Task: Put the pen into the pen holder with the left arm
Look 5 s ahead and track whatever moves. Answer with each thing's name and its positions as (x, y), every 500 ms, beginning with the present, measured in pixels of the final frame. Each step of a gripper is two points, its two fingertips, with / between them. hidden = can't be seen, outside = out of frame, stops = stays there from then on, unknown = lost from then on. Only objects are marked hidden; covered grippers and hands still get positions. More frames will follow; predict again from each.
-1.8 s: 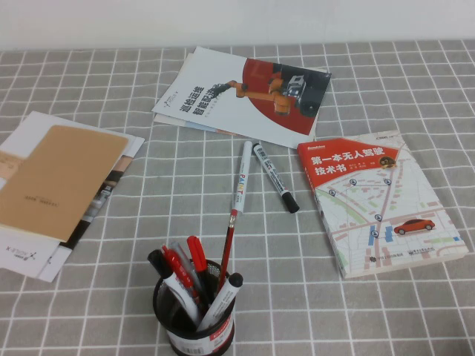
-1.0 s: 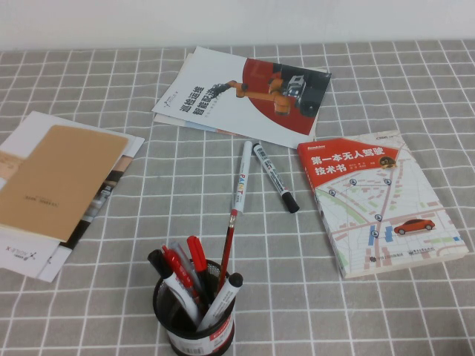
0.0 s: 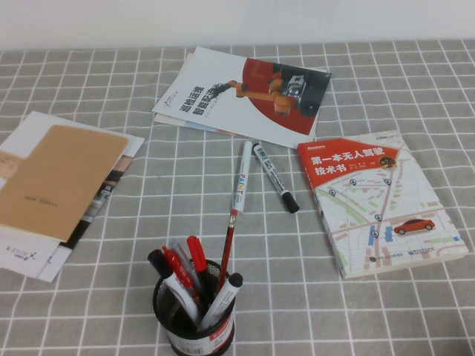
white paint marker: (243, 177) (243, 177) (243, 177) (243, 177) (243, 177) (243, 177) (243, 177) (243, 178) (245, 178) (248, 162) (247, 96)
robot's left gripper: outside (17, 293)/(17, 293) (37, 220)/(37, 220) (123, 146)/(123, 146) (221, 152)/(221, 152) (253, 156)/(254, 157) (236, 165)/(255, 172) (233, 182)/(251, 189) (235, 185)/(245, 189) (236, 185)/(242, 187) (238, 106)/(244, 109)

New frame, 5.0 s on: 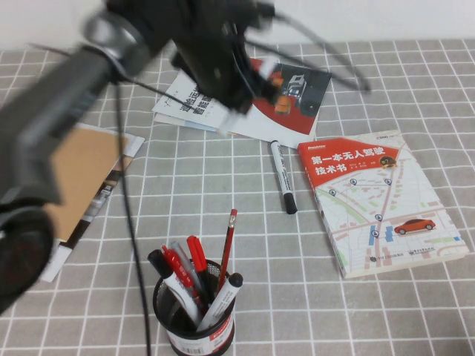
white paint marker: (247, 96) (173, 42) (102, 103) (83, 173) (91, 221) (139, 238) (187, 255) (203, 272) (209, 289) (203, 302) (203, 302)
robot's left gripper: (238, 106)/(244, 109) (167, 39)/(176, 43) (93, 130)/(104, 134) (61, 215)/(71, 219) (126, 268)/(134, 275) (188, 272)/(195, 278) (196, 272)/(203, 277) (195, 276)/(203, 281) (190, 271)/(206, 282) (156, 246)/(156, 246) (128, 281)/(128, 281)

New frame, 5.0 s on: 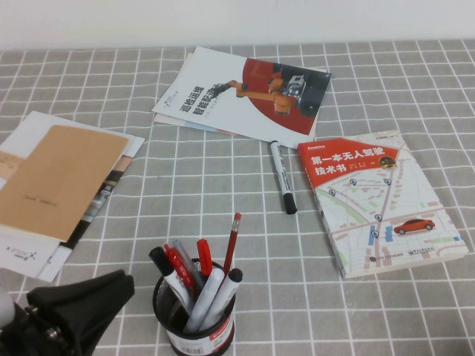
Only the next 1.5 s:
robot's left gripper: (128, 281)/(128, 281) (116, 252)/(116, 252) outside outside

